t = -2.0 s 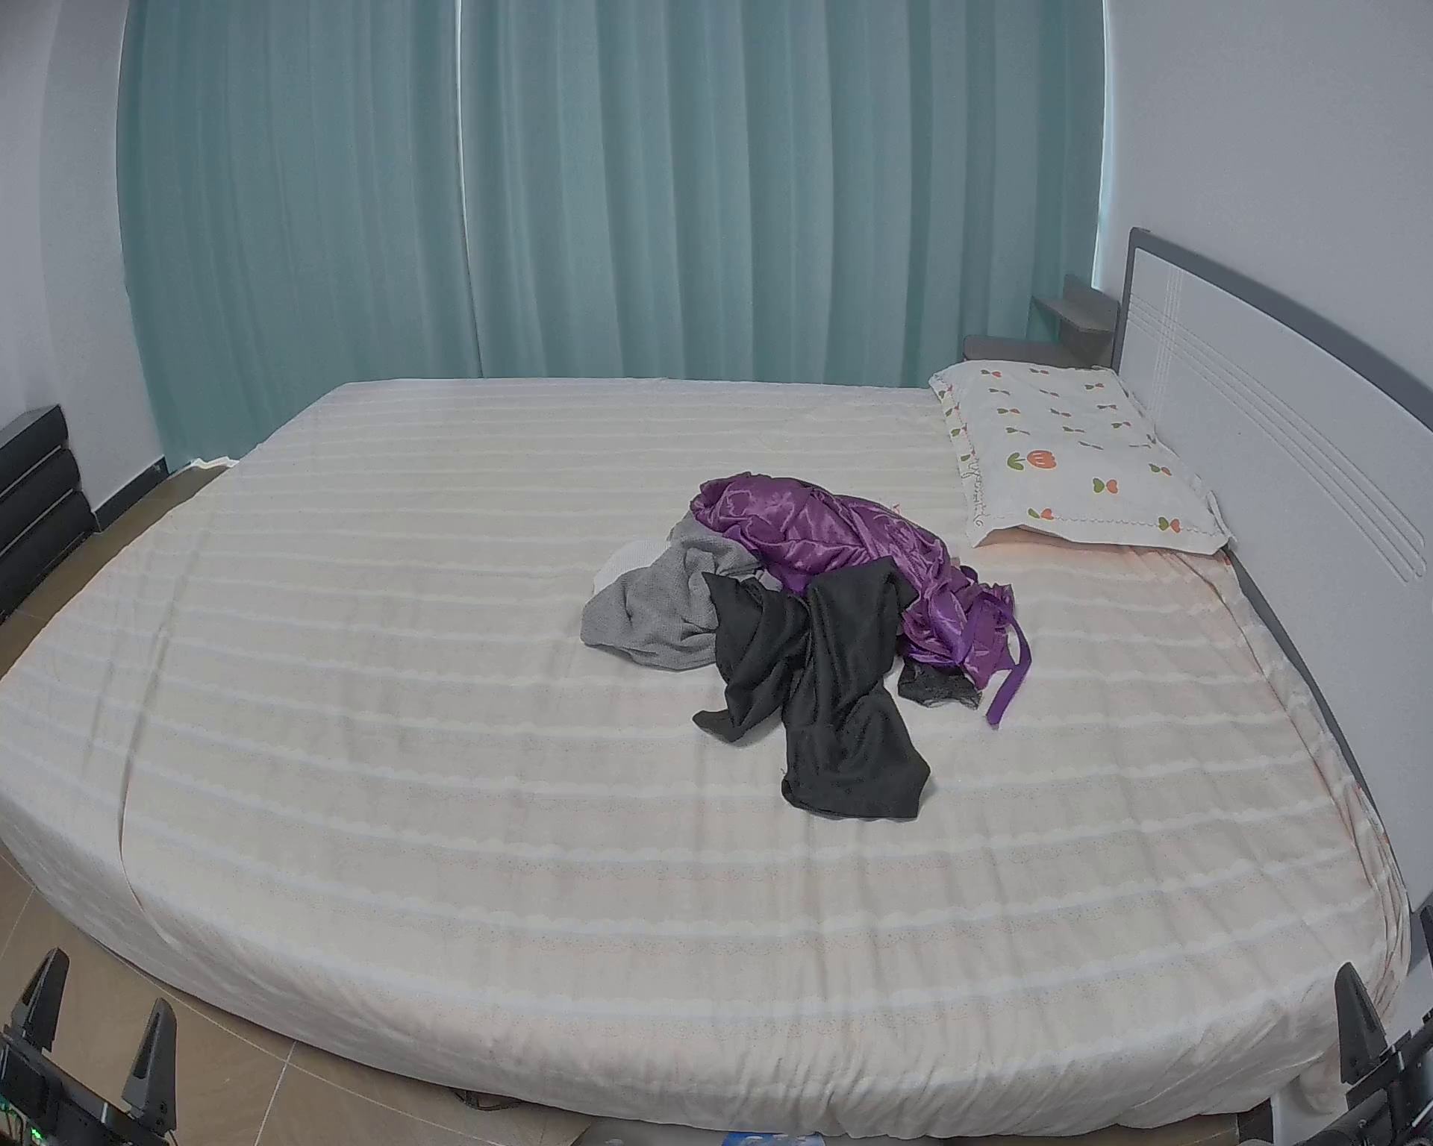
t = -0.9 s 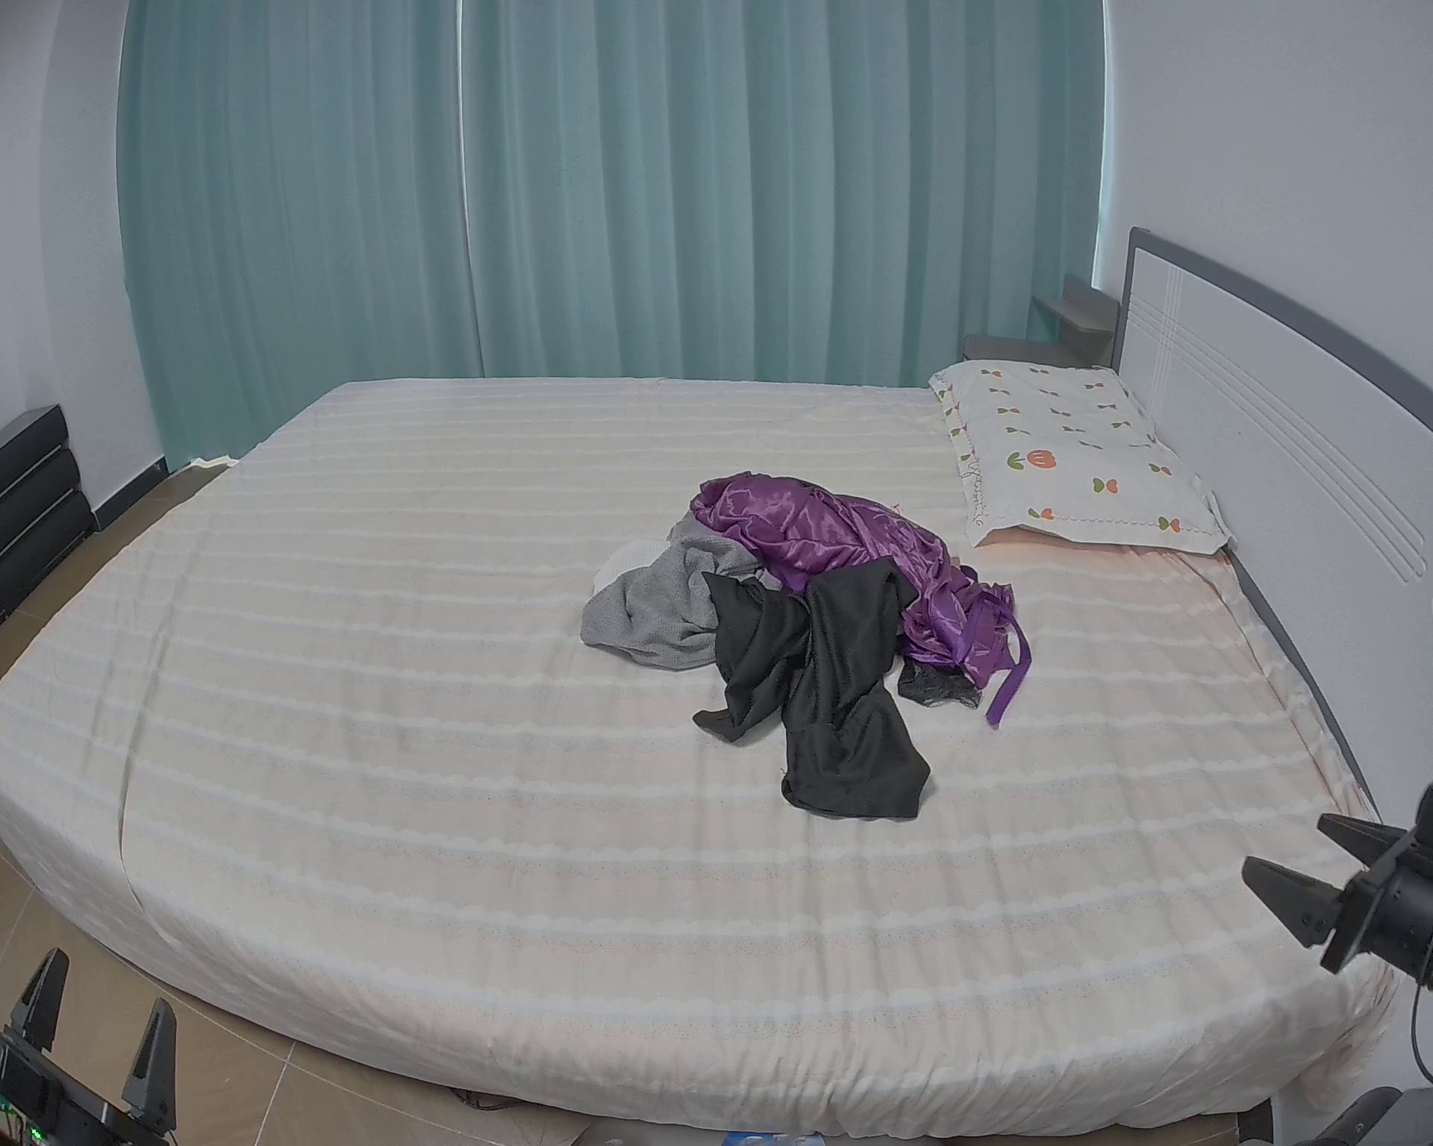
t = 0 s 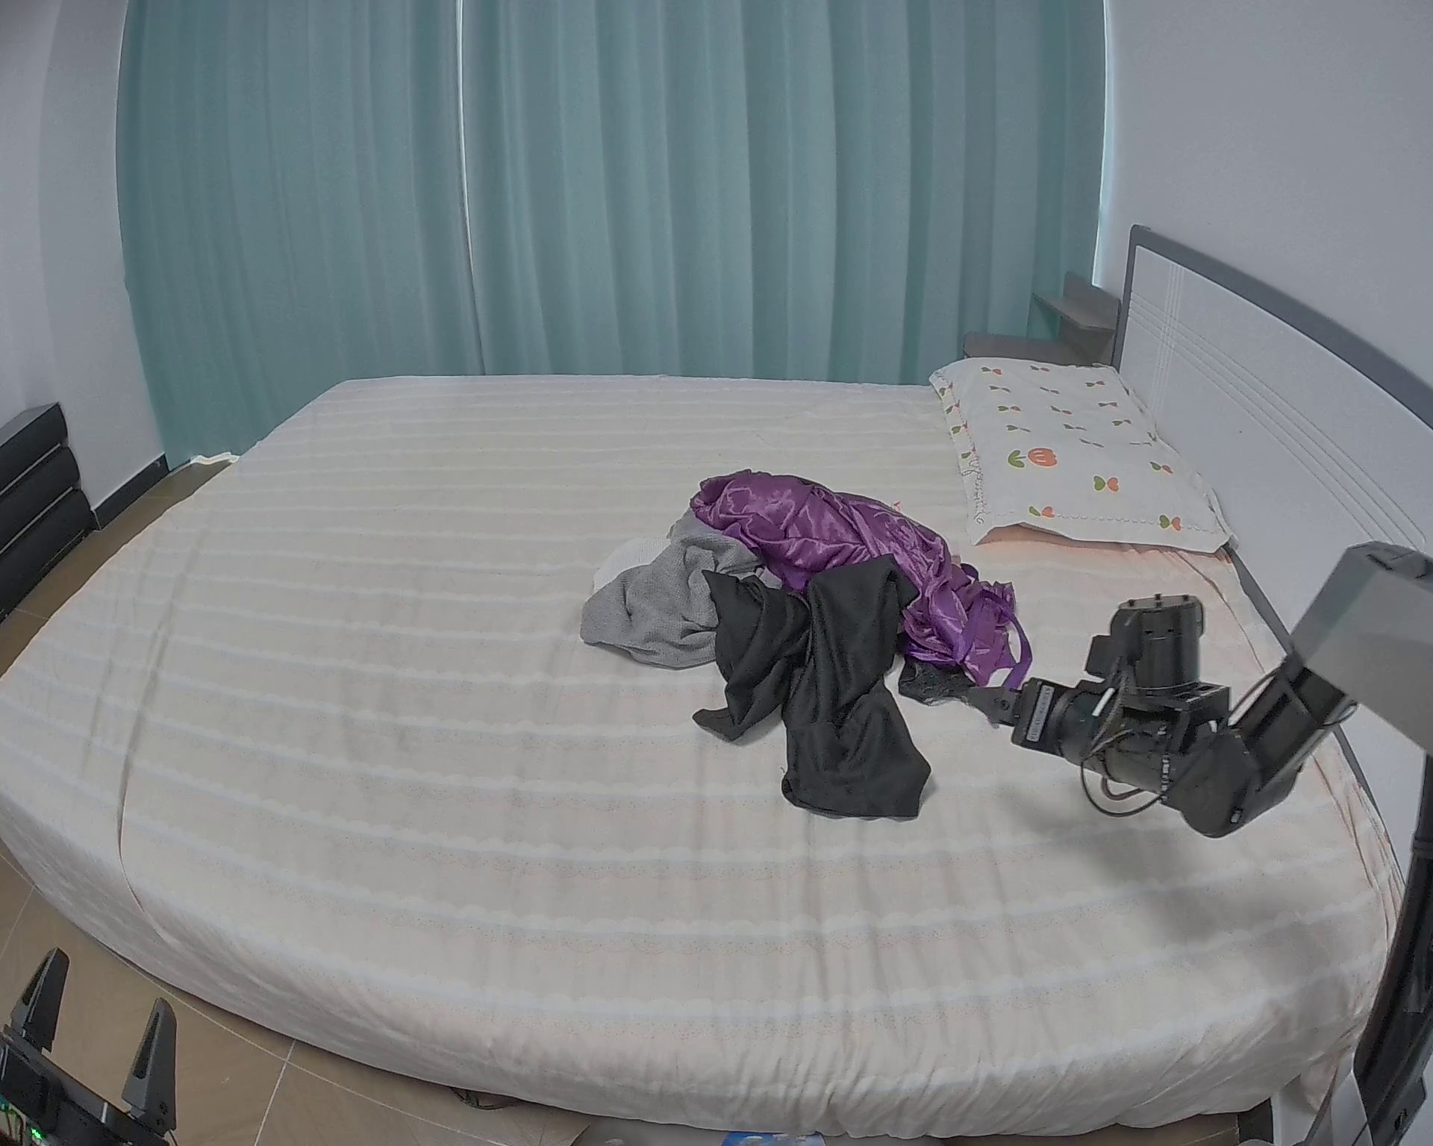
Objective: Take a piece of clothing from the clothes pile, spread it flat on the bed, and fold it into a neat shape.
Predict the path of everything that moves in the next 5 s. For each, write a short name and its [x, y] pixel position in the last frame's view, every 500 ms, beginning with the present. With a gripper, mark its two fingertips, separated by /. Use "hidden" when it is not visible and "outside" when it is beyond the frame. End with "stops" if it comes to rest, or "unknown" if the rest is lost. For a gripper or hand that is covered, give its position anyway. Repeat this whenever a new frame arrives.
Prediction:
black T-shirt: [822, 683] [822, 683] [822, 683] [821, 682] [820, 680] [832, 685] [847, 700] [870, 714] [883, 707] [892, 698] [893, 685]
robot's left gripper: [63, 953]/[162, 1002] [63, 953]/[162, 1002] [63, 953]/[162, 1002] [63, 953]/[162, 1002] [63, 953]/[162, 1002] [63, 953]/[162, 1002] [64, 953]/[162, 1002] [61, 948]/[161, 1000] [22, 836]/[108, 904] [210, 866]/[308, 936] [412, 854]/[514, 906]
robot's right gripper: [977, 697]/[1058, 720] [910, 737]/[985, 763] [867, 742]/[939, 772] [836, 735]/[909, 765] [871, 752]/[876, 755] [897, 733]/[902, 736] [924, 629]/[929, 634] [965, 516]/[969, 521] [981, 470]/[984, 476] [977, 476]/[980, 482] [980, 453]/[983, 459]

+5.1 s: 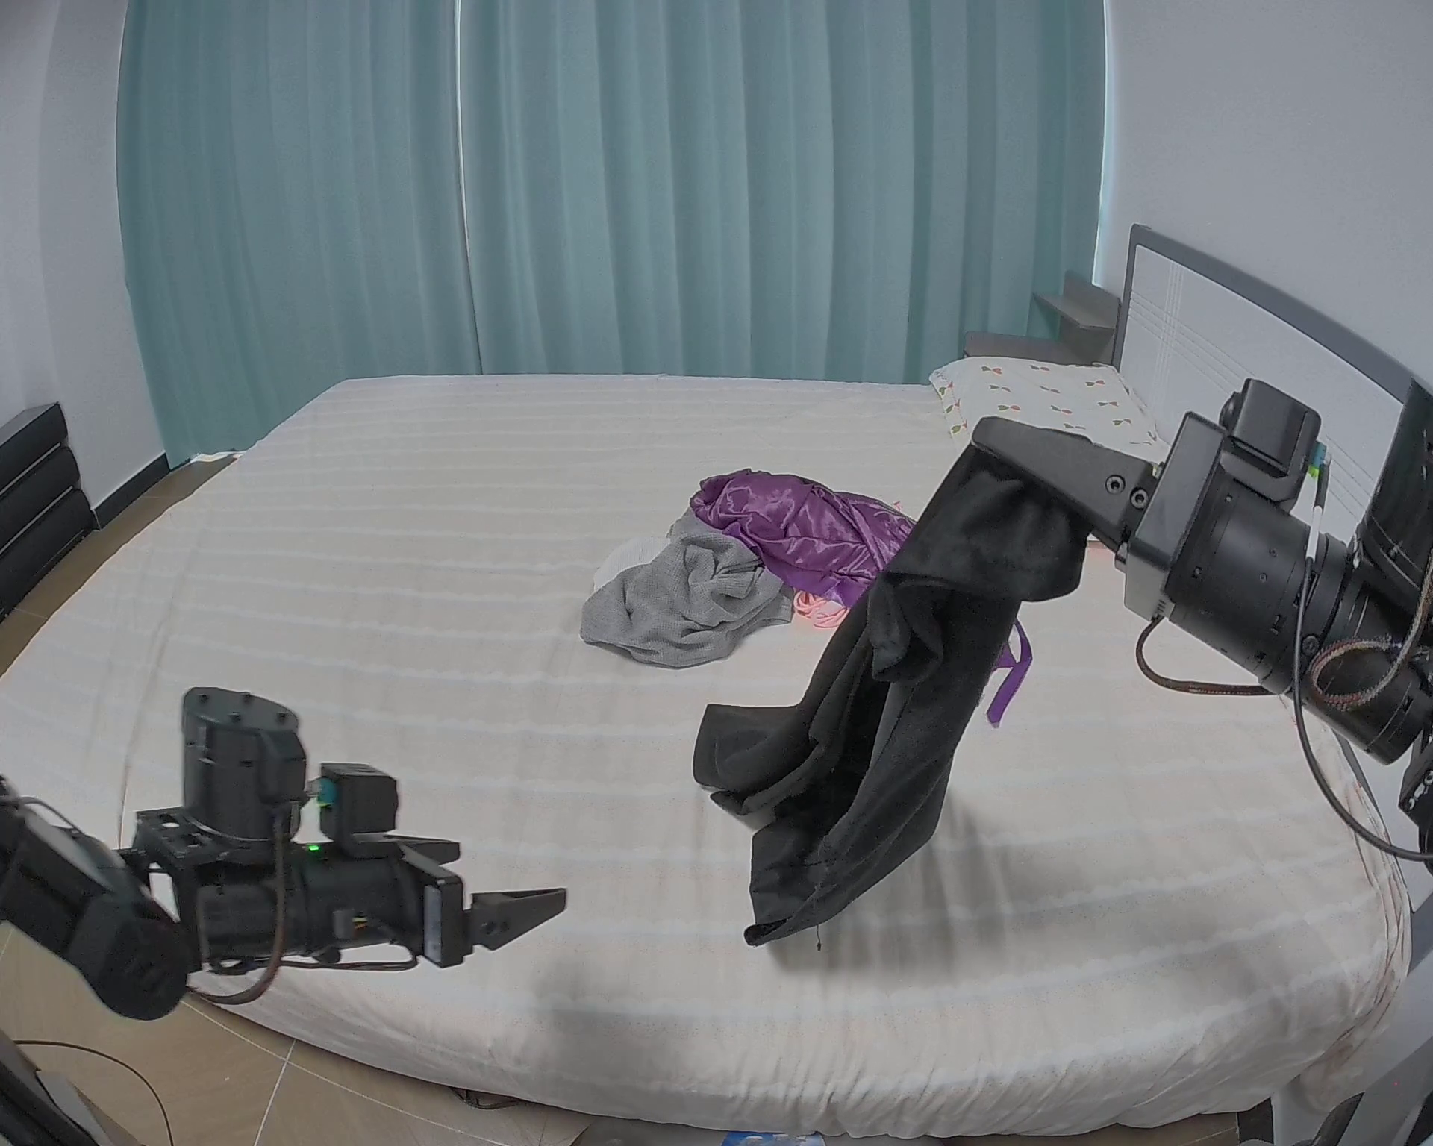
black T-shirt: [893, 683] [897, 683] [898, 686] [894, 688] [884, 684] [855, 650] [793, 612] [789, 729] [785, 786] stops
robot's left gripper: [455, 847]/[558, 893] [617, 831]/[718, 865] [689, 828]/[785, 851] [733, 811]/[796, 817] [694, 823]/[701, 823] [527, 629]/[534, 627] [438, 535]/[445, 531] [461, 712]/[467, 707] [468, 775]/[475, 772] [469, 784]/[475, 780] [463, 756]/[469, 752]
robot's right gripper: [983, 433]/[986, 439] [972, 386]/[975, 393] [965, 385]/[968, 391] [973, 394]/[976, 400] [1027, 415]/[1031, 421] [1080, 360]/[1084, 365] [1085, 341]/[1089, 346] [1048, 588]/[1052, 593] [1039, 647]/[1043, 652] stops

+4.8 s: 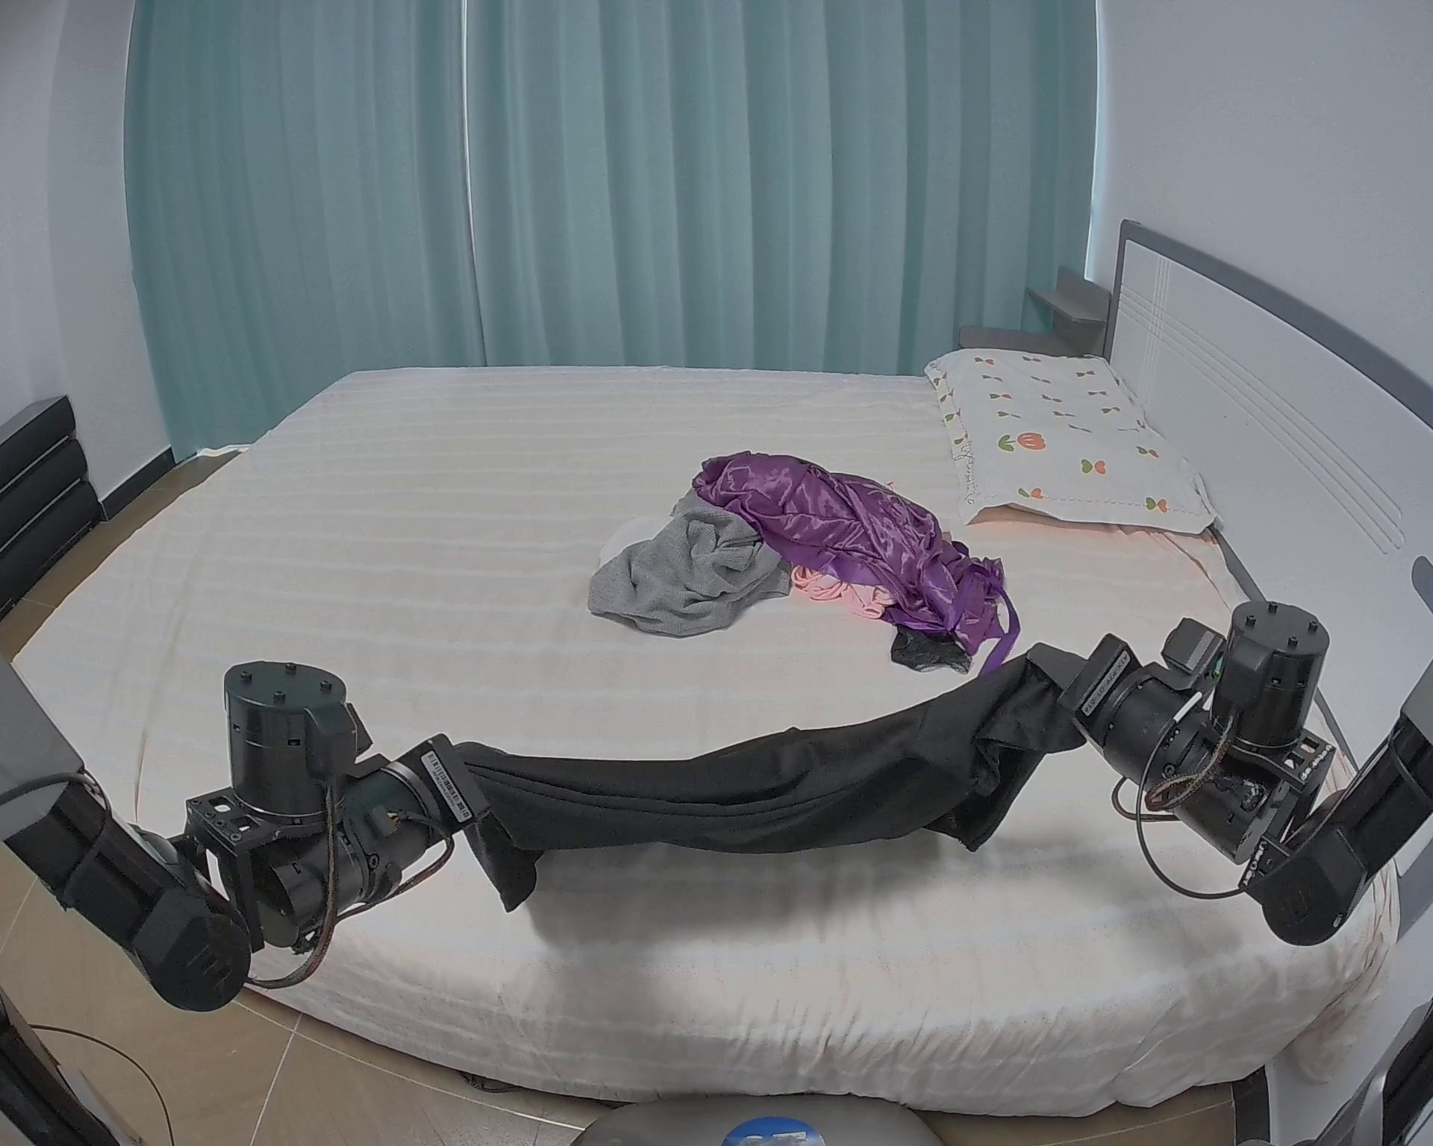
black T-shirt: [788, 786] [793, 787] [798, 789] [802, 790] [802, 788] [800, 786] [798, 762] [796, 732] [795, 703] [837, 638] [820, 687]
robot's left gripper: [469, 766]/[476, 762] [462, 751]/[468, 746] [461, 743]/[467, 739] [459, 738]/[465, 734] [457, 731]/[463, 727] [452, 727]/[458, 723] [453, 728]/[459, 724] [446, 716]/[452, 711] [401, 648]/[407, 643] [435, 548]/[441, 542] [487, 581]/[493, 576]
robot's right gripper: [1036, 655]/[1040, 659] [1040, 645]/[1044, 650] [1045, 639]/[1049, 643] [1049, 628]/[1053, 633] [1052, 624]/[1055, 629] [1055, 619]/[1058, 623] [1056, 628]/[1060, 632] [1085, 608]/[1088, 613] [1176, 517]/[1179, 522] [1184, 347]/[1187, 354] [1061, 366]/[1066, 371]

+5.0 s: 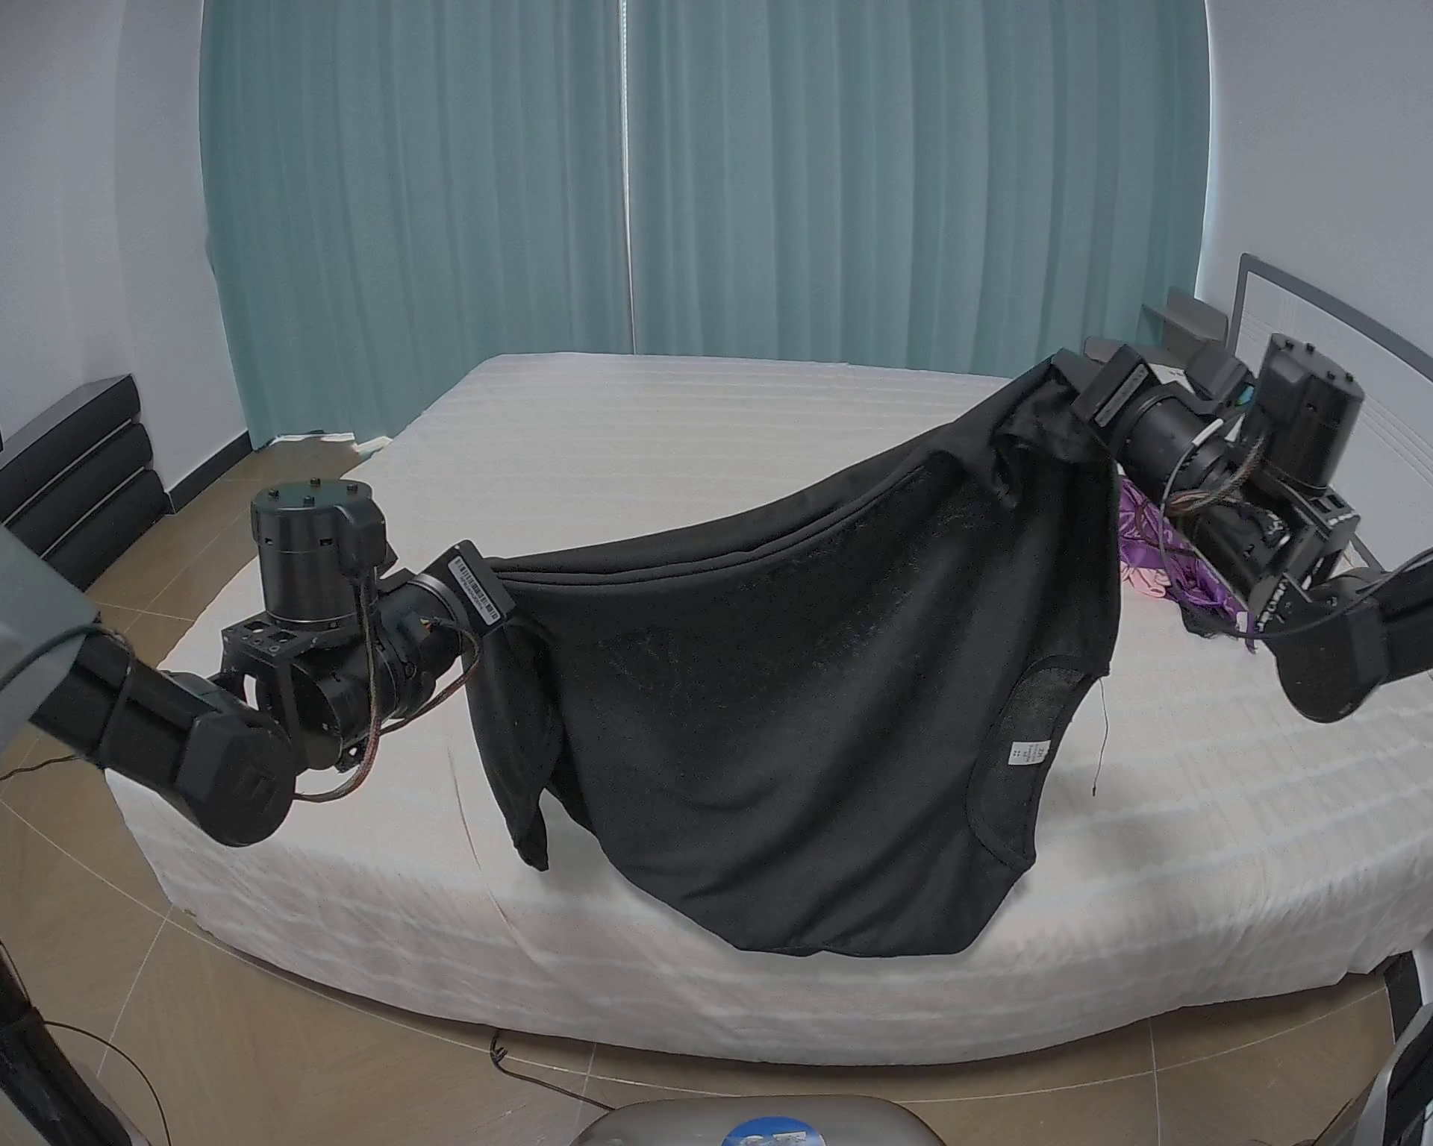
black T-shirt: [820, 687] [797, 761] [783, 809] [787, 821] [790, 826] [784, 844] stops
robot's left gripper: [487, 581]/[493, 576] [522, 644]/[528, 640] [540, 679]/[545, 675] [556, 687]/[561, 684] [567, 679]/[574, 673] [512, 708]/[580, 650] [478, 730]/[550, 675] [470, 742]/[544, 686] [456, 808]/[537, 764] [439, 839]/[513, 779] [475, 856]/[548, 797]
robot's right gripper: [1061, 366]/[1066, 371] [995, 473]/[999, 476] [975, 552]/[980, 555] [965, 573]/[970, 577] [947, 561]/[959, 570] [941, 582]/[999, 634] [976, 618]/[1029, 677] [986, 669]/[1039, 730] [996, 749]/[1057, 800] [988, 829]/[1054, 866] [983, 900]/[1053, 931]

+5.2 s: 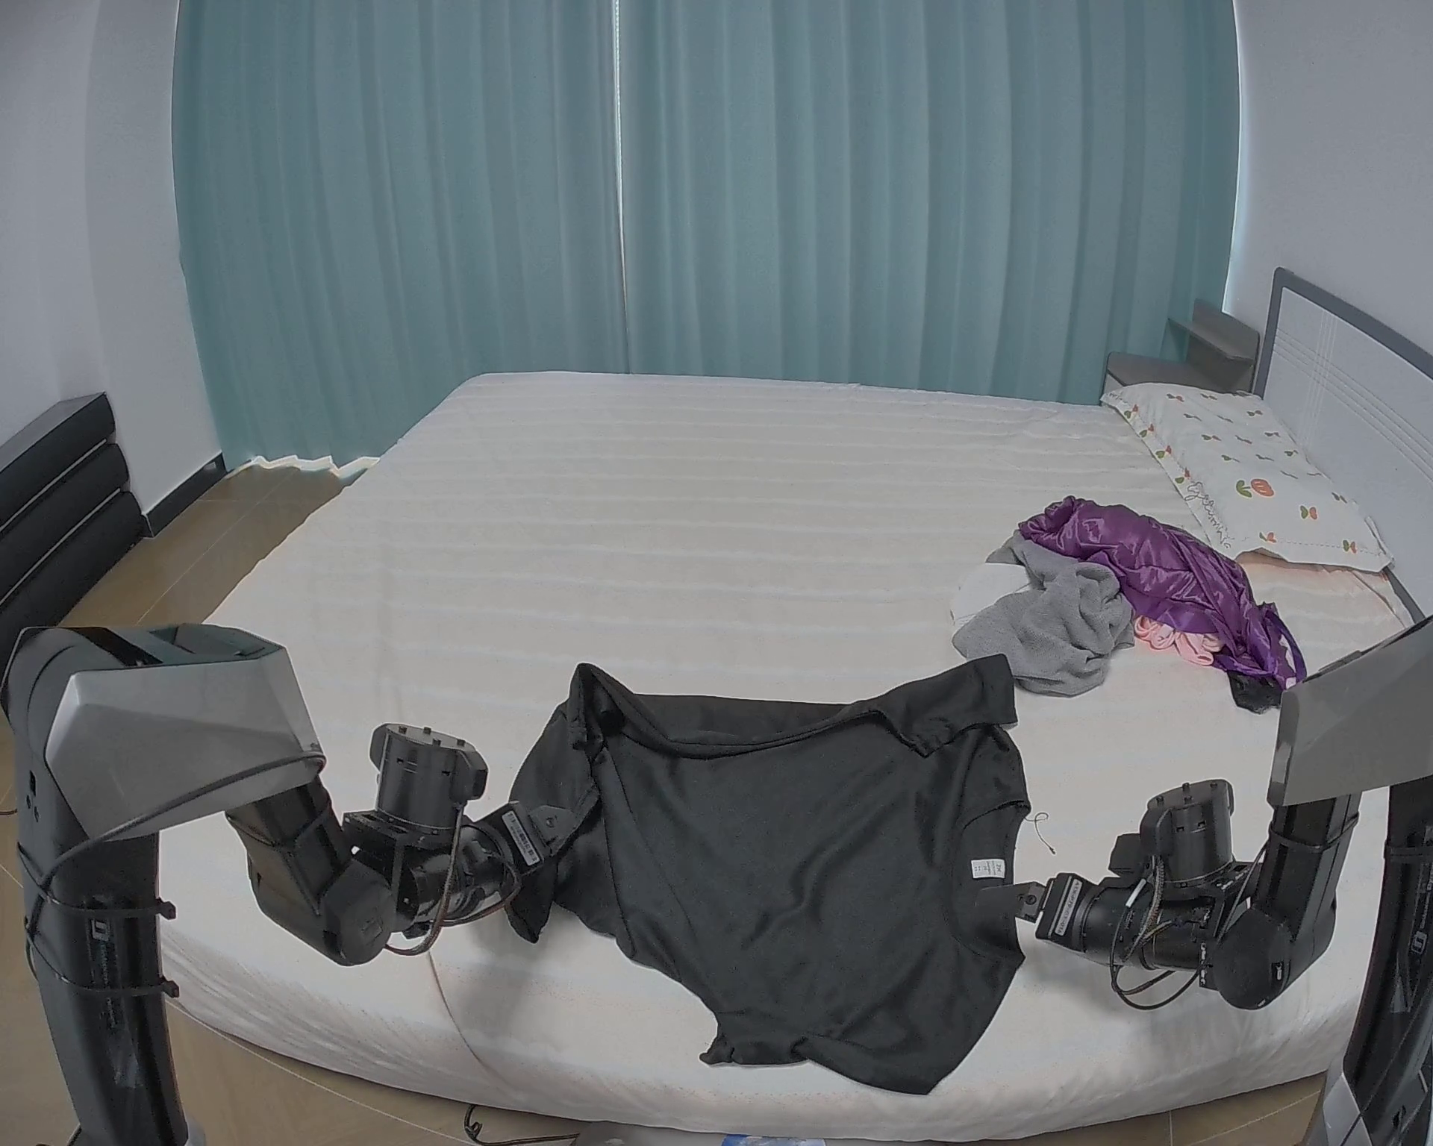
black T-shirt: [786, 848] [786, 848] [773, 848] [760, 848] [755, 849] [755, 850] [756, 838] [756, 828] stops
robot's left gripper: [484, 863]/[567, 817] [502, 851]/[532, 842] [449, 815]/[454, 813] [370, 766]/[374, 764] [359, 797]/[363, 794] [357, 820]/[360, 818] [371, 832]/[375, 830] [396, 828]/[400, 826] [402, 826]/[407, 823] [410, 833]/[414, 830] [412, 838]/[416, 835]
robot's right gripper: [983, 898]/[1051, 929] [984, 912]/[1053, 942] [985, 914]/[1054, 943] [987, 905]/[1054, 939] [979, 914]/[1047, 946] [993, 946]/[1006, 950] [1021, 856]/[1026, 858] [1028, 732]/[1032, 735] [1000, 705]/[1059, 753] [979, 823]/[1048, 862] [921, 905]/[1002, 929]

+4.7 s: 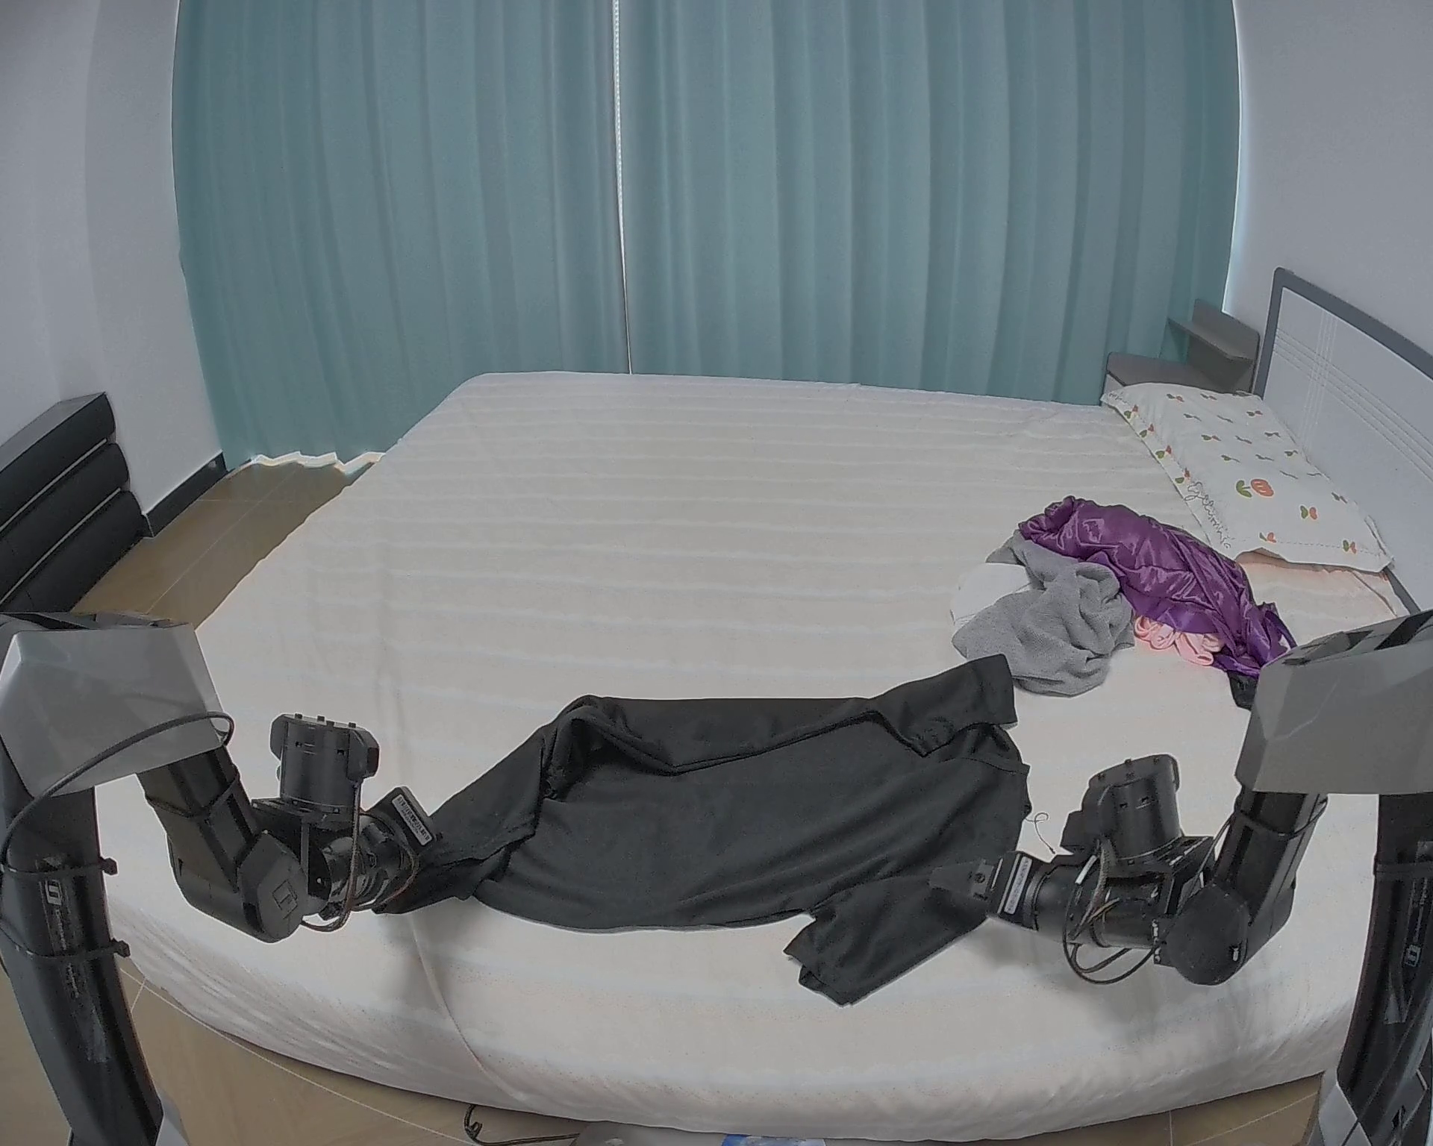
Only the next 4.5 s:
black T-shirt: [755, 821] [768, 827] [781, 832] [795, 837] [795, 846] [795, 855] [797, 862] [814, 862] [825, 867] [826, 868]
robot's left gripper: [412, 835]/[416, 832] [413, 840]/[417, 837] [420, 856]/[424, 853] [413, 883]/[417, 881] [399, 912]/[404, 910] [381, 935]/[466, 901] [390, 904]/[472, 857] [390, 900]/[472, 852] [434, 851]/[520, 803] [570, 820]/[666, 778]
robot's right gripper: [939, 874]/[1014, 905] [923, 910]/[995, 930] [989, 917]/[994, 918] [1073, 917]/[1077, 919] [1099, 929]/[1103, 930] [1042, 924]/[1104, 942] [1044, 888]/[1112, 921] [1050, 872]/[1116, 907] stops

